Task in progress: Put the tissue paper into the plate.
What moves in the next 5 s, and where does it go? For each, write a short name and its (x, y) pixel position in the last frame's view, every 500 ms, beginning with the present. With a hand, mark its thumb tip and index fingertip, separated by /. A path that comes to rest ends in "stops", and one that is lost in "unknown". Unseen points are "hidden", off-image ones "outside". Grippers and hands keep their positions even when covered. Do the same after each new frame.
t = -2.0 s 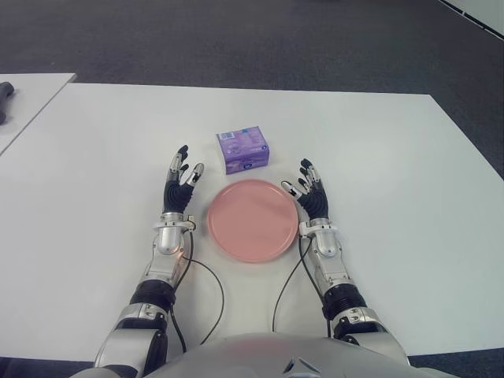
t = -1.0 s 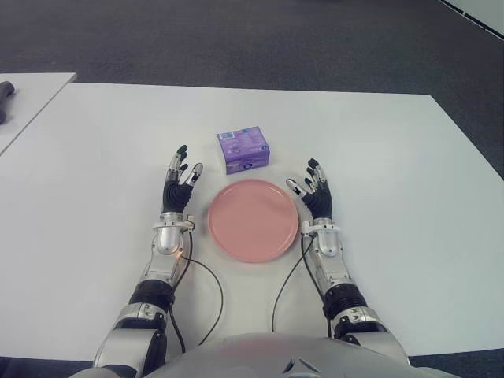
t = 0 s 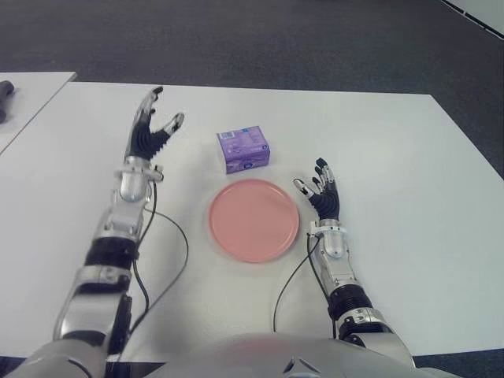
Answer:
left robot hand: (182, 114)/(161, 88) (209, 114)/(191, 84) (222, 115)/(209, 81) (235, 126)/(228, 93) (244, 136)/(240, 104) (252, 146)/(251, 114) (257, 147)/(255, 115) (257, 147)/(254, 115) (250, 158)/(249, 125) (243, 165)/(243, 132) (241, 169)/(241, 137)
right robot hand: (295, 180)/(319, 159) (293, 178)/(318, 157) (289, 178)/(313, 157) (286, 179)/(309, 157) (285, 178)/(308, 156) (284, 178)/(308, 156) (283, 177)/(306, 155) (283, 177)/(306, 155) (284, 177)/(307, 155) stops

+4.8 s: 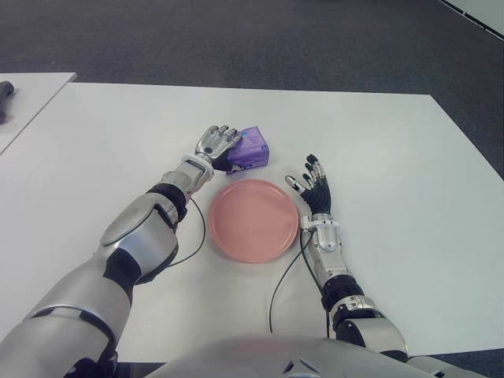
purple tissue pack: (243, 150) (244, 150) (247, 151) (251, 154) (252, 154) (252, 156) (253, 156) (253, 155) (252, 154) (250, 152) (246, 150)
left robot hand: (241, 169)/(240, 136) (242, 170)/(242, 138) (246, 171)/(246, 139) (250, 174)/(250, 142) (250, 175)/(251, 143) (247, 176)/(253, 145) (246, 175)/(253, 147) (247, 173)/(254, 145) (247, 172)/(252, 143) (245, 171)/(249, 141) (242, 168)/(243, 137)

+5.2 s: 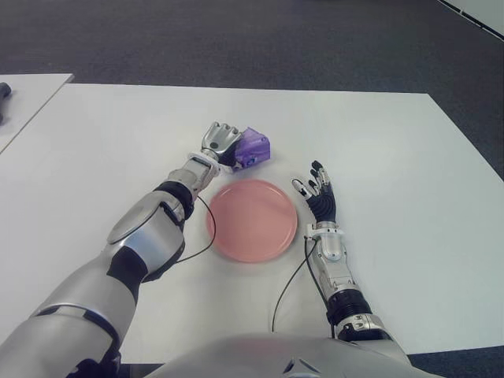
purple tissue pack: (244, 149) (243, 122) (250, 99) (258, 102) (262, 144) (252, 176) (247, 190) (244, 197) (246, 201) (247, 206) (248, 210)
left robot hand: (240, 167)/(241, 136) (239, 142)/(238, 107) (243, 122)/(243, 82) (252, 126)/(254, 85) (253, 164)/(264, 126) (242, 194)/(258, 160) (233, 205)/(254, 174) (228, 211)/(252, 181) (231, 217)/(253, 186) (237, 223)/(255, 190) (244, 230)/(255, 193)

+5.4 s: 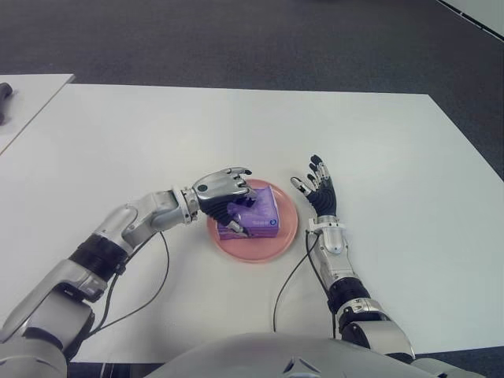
left robot hand: (249, 235)/(255, 195) (252, 235)/(255, 195) (250, 198)/(252, 150) (235, 151)/(229, 90) (217, 127)/(203, 71) (200, 111)/(182, 74) (189, 105)/(169, 84) (203, 139)/(186, 121) (212, 163)/(198, 149) (213, 170)/(200, 156) (213, 169)/(200, 155)

